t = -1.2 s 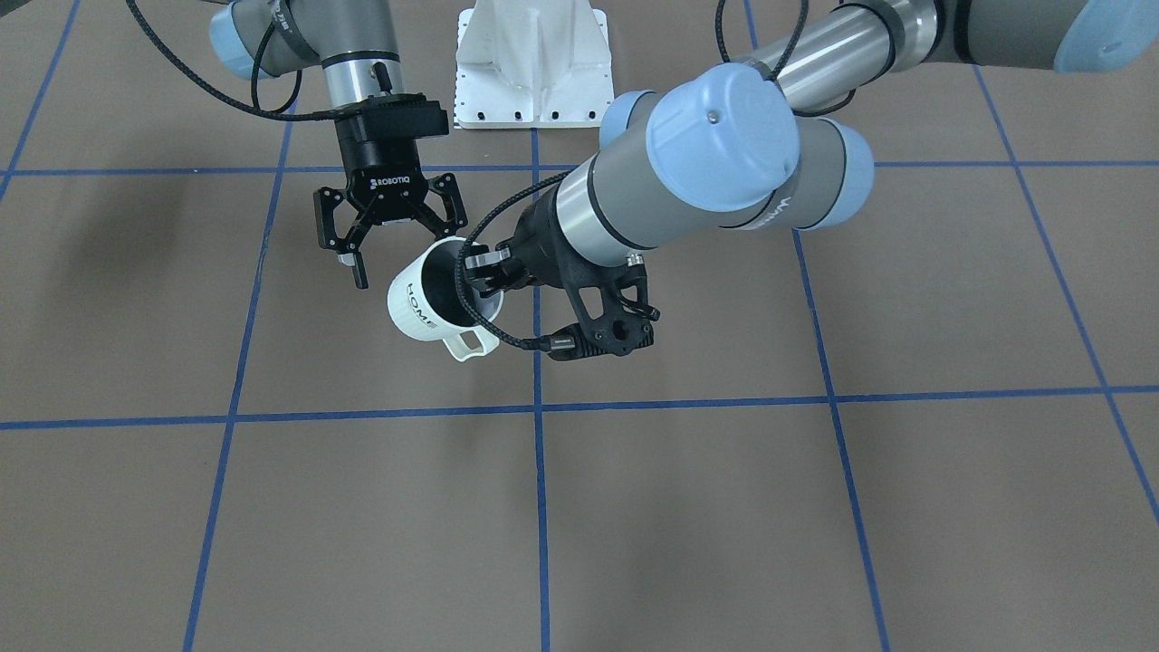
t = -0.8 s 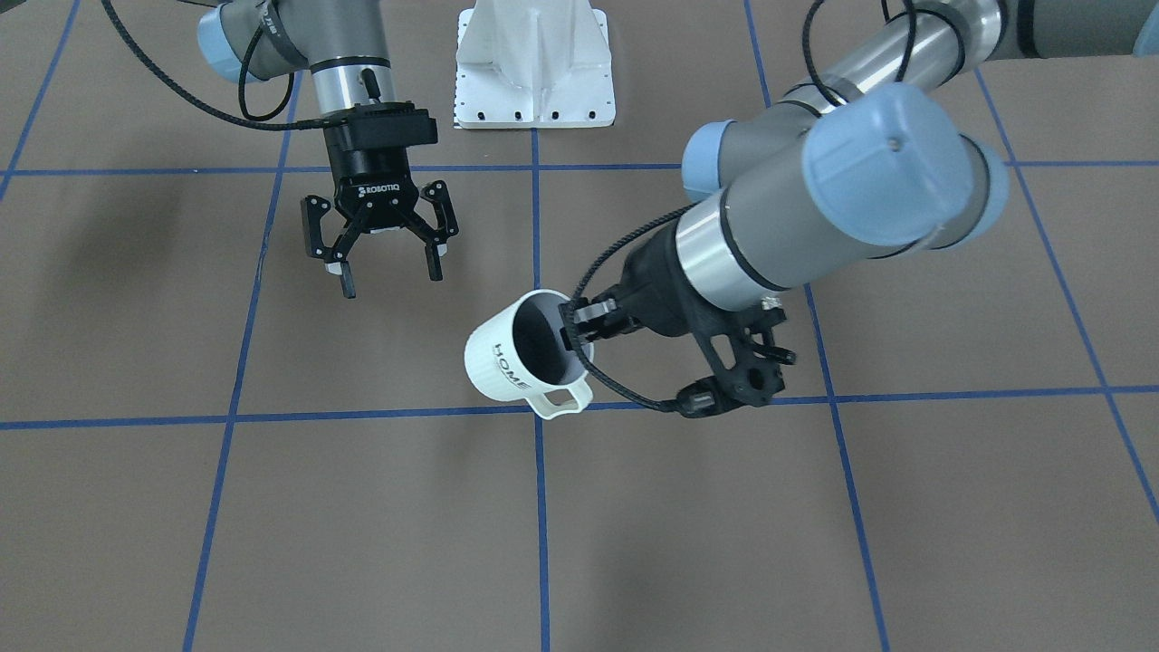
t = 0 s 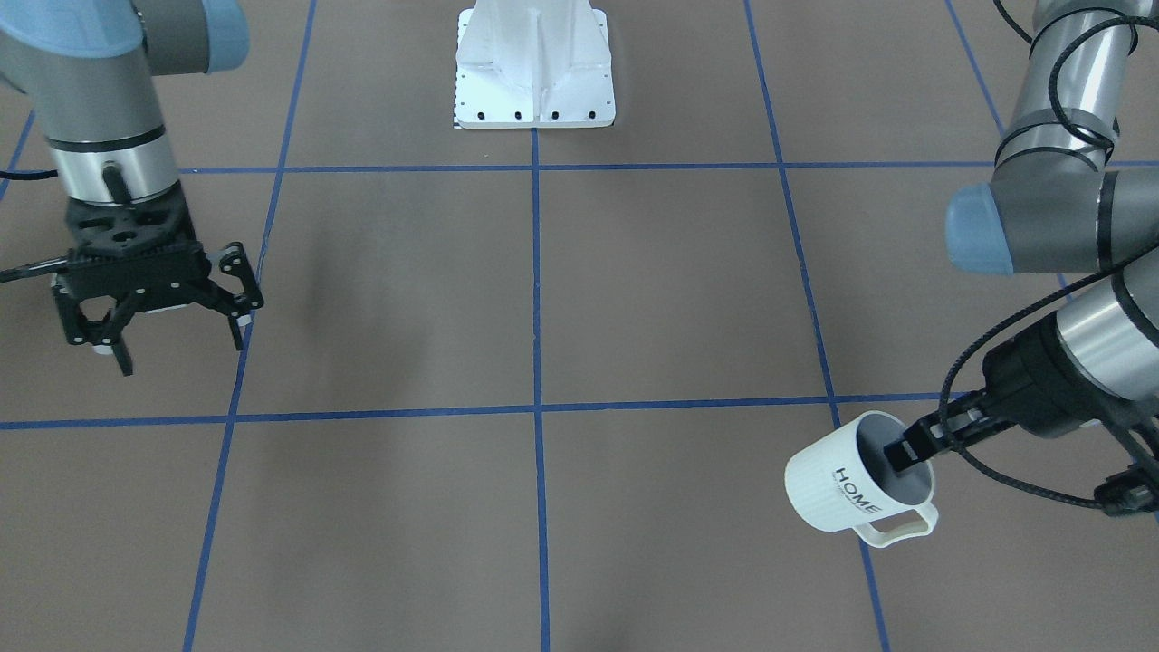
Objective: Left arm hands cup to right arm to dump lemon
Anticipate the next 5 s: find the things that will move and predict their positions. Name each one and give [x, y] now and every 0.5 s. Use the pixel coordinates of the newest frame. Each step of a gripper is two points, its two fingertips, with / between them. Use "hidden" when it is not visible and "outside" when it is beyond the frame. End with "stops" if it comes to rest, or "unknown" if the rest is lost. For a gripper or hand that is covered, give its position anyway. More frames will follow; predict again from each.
white mug marked HOME: [860, 476] [931, 410] [1002, 343] [985, 314] [950, 293] stops
robot's left gripper: [891, 459]/[888, 460] [1018, 416]/[1015, 417] [1053, 328]/[1050, 329] [1033, 298]/[1031, 298] [979, 287]/[976, 287] [1000, 262]/[973, 263] [1073, 247]/[1007, 239] outside/[1143, 289] outside outside outside
robot's right gripper: [236, 347]/[132, 369] [67, 354]/outside outside outside outside outside outside outside outside outside outside

